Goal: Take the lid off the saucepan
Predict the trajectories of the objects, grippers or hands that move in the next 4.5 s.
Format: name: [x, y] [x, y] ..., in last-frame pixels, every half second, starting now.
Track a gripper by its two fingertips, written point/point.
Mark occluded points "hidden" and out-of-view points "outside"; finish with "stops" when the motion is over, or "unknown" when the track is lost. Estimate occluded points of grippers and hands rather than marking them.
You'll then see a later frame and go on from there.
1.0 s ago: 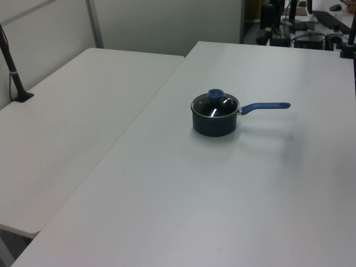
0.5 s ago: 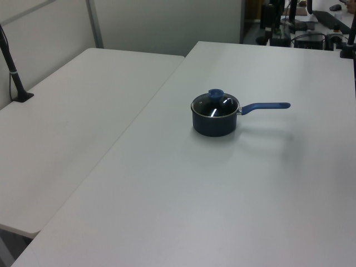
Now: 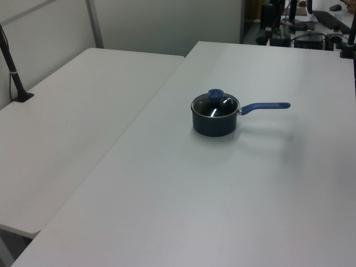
glass lid with blue knob: [215, 104] [215, 104] [215, 104] [215, 104] [216, 101] [236, 87] [283, 69] [285, 95] [283, 103] [283, 104]
robot gripper: [268, 38]/[277, 33] [243, 60]/[252, 54] [212, 90]/[224, 84] [208, 98]/[219, 93] [214, 96]/[219, 92] [232, 82]/[236, 78] [279, 66]/[281, 61] [282, 90]/[284, 85] [283, 86]/[285, 79] [268, 49]/[279, 43]

